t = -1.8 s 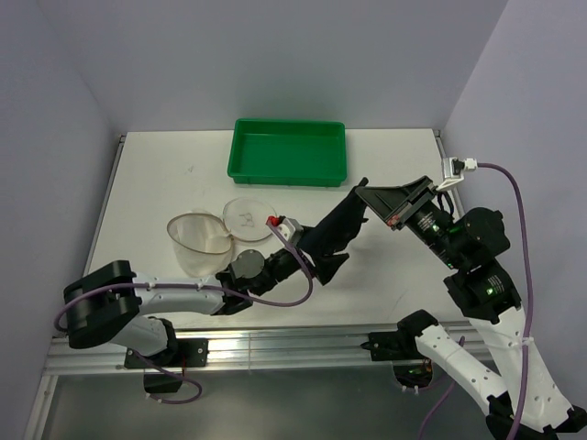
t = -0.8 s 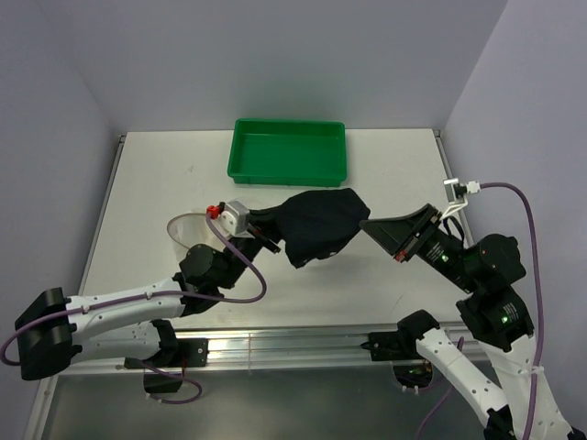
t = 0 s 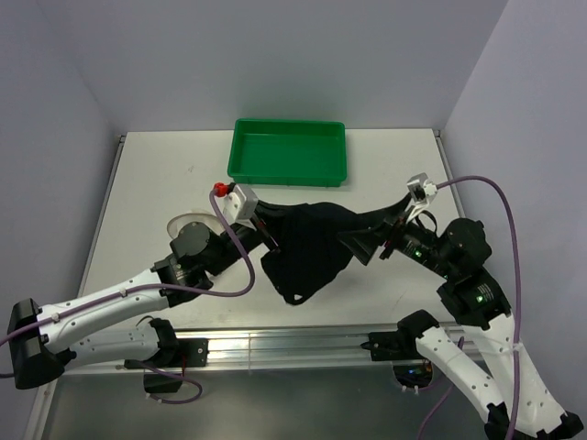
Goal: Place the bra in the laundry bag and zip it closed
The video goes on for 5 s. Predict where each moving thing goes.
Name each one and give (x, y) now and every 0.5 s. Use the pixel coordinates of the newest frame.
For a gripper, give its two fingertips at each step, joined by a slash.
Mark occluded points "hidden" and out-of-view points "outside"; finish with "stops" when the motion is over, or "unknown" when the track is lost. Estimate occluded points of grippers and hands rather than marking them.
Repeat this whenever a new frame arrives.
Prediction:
black bra: (308, 247) (302, 253) (298, 253) (295, 237) (261, 196) (230, 191) (207, 208) (210, 234) (226, 251) (229, 235) (239, 235)
white mesh laundry bag: (218, 236) (218, 236) (218, 236) (218, 236) (218, 236) (218, 236) (218, 236) (221, 240) (231, 255) (232, 233) (239, 230)
robot's left gripper: (307, 208)/(307, 208) (308, 219)/(308, 219) (309, 222)/(309, 222) (267, 193)/(290, 206) (170, 247)/(191, 235) (172, 254)/(184, 243) (178, 242)/(178, 242) (178, 239)/(178, 239) (204, 225)/(204, 225) (221, 236)/(221, 236) (230, 244)/(230, 244)
robot's right gripper: (337, 232)/(355, 215) (336, 246)/(350, 212) (316, 254)/(326, 227) (315, 234)/(315, 234) (286, 189)/(286, 189) (232, 179)/(232, 178) (216, 205)/(216, 205) (219, 229)/(219, 229) (216, 255)/(217, 255) (223, 225)/(224, 225) (244, 227)/(244, 227)

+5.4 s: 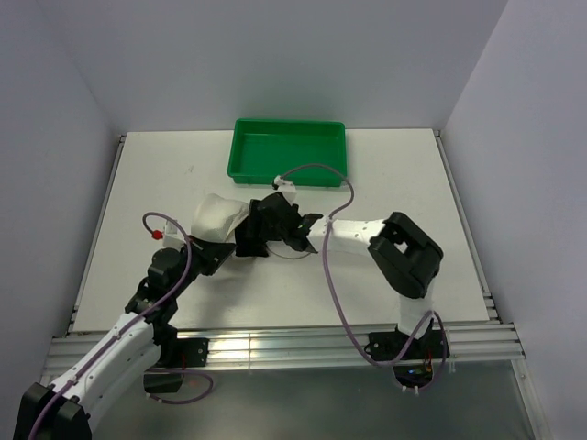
black bra: (248, 236) (251, 236) (251, 239) (260, 224) (269, 226) (281, 224) (283, 231) hidden hidden hidden hidden
white mesh laundry bag: (244, 227) (249, 231) (250, 233) (271, 219) (281, 227) (282, 229) (282, 232) (275, 236) (274, 236) (273, 235) (278, 228)
robot's left gripper: (234, 245)/(234, 245) (235, 241)/(235, 241) (236, 242)/(236, 242) (238, 227)/(238, 227) (241, 229)/(241, 229) (259, 231)/(259, 231) (267, 233)/(267, 233) (255, 245)/(255, 245) (254, 241)/(254, 241) (251, 238)/(251, 238) (249, 206)/(249, 206)
robot's right gripper: (248, 227)/(275, 229) (305, 233)/(314, 233) (312, 245)/(323, 245) (326, 222)/(326, 222) (334, 198)/(334, 198) (327, 192)/(327, 192) (307, 194)/(307, 194) (272, 226)/(288, 218) (303, 190)/(327, 192) (290, 205)/(300, 208) (306, 224)/(306, 224)

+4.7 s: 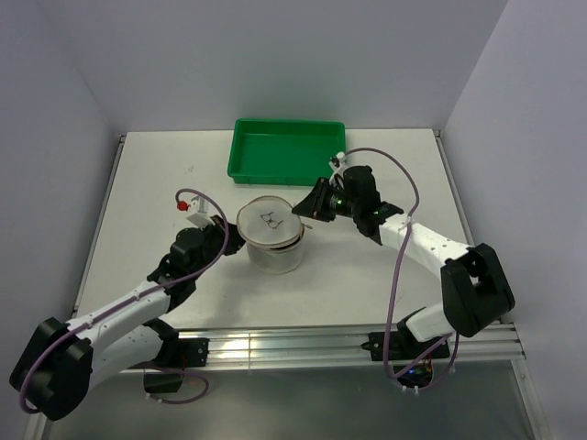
white mesh laundry bag: (272, 234) (283, 224) (287, 222) (290, 221) (293, 219) stops
robot's left gripper: (250, 227)/(250, 227) (248, 201)/(255, 199) (237, 216)/(252, 211) (258, 219)/(258, 219) (269, 197)/(269, 197) (271, 199)/(271, 199) (273, 213)/(289, 212) (313, 246)/(324, 247) (315, 239)/(324, 240) (318, 238)/(319, 238) (287, 241)/(287, 241)
robot's right gripper: (293, 210)/(296, 211) (314, 221)/(314, 221) (315, 217)/(315, 217) (312, 214)/(318, 218) (316, 217)/(329, 225) (314, 219)/(319, 222) (314, 219)/(316, 221) (311, 220)/(312, 221) (310, 221)/(312, 222) (311, 222)/(313, 223) (318, 219)/(319, 219)

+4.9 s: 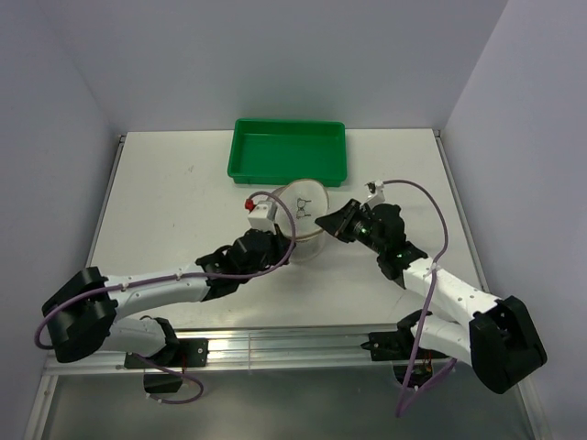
white mesh laundry bag: (299, 219) (290, 223) (297, 229) (295, 228) (294, 230) (295, 231) (293, 230) (288, 233) (286, 233) (285, 233) (291, 224)
robot's left gripper: (293, 242)/(293, 242) (276, 233)/(276, 233) (296, 247)/(296, 247) (299, 248)/(299, 248) (276, 244)/(276, 244) (297, 251)/(297, 251) (291, 252)/(291, 252) (279, 249)/(279, 249) (291, 250)/(292, 250) (294, 251)/(294, 251) (272, 249)/(272, 249)
robot's right gripper: (317, 219)/(319, 220) (311, 208)/(329, 213) (299, 239)/(312, 244) (311, 232)/(311, 232) (321, 219)/(326, 221) (306, 244)/(313, 246) (315, 230)/(315, 230) (314, 214)/(329, 220) (300, 247)/(308, 249) (294, 242)/(298, 244) (309, 227)/(309, 227)

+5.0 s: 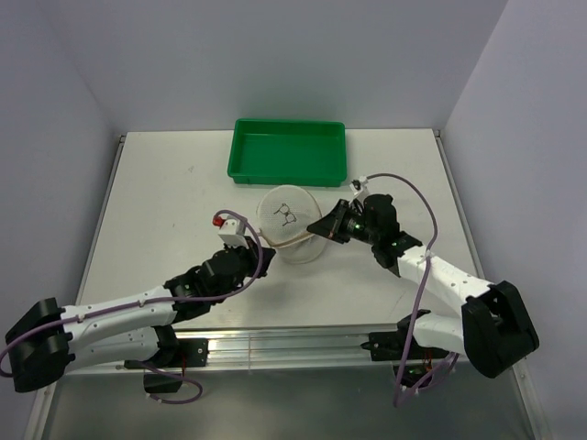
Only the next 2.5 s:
white mesh laundry bag: (292, 224) (286, 229) (283, 230) stops
robot's left gripper: (273, 250)/(273, 250) (283, 249)/(283, 249) (289, 252)/(290, 252) (271, 249)/(271, 249) (225, 216)/(256, 215) (195, 214)/(227, 213)
robot's right gripper: (309, 227)/(309, 227) (303, 235)/(315, 238) (298, 238)/(298, 238) (300, 237)/(300, 237) (309, 229)/(329, 230) (384, 204)/(406, 206)

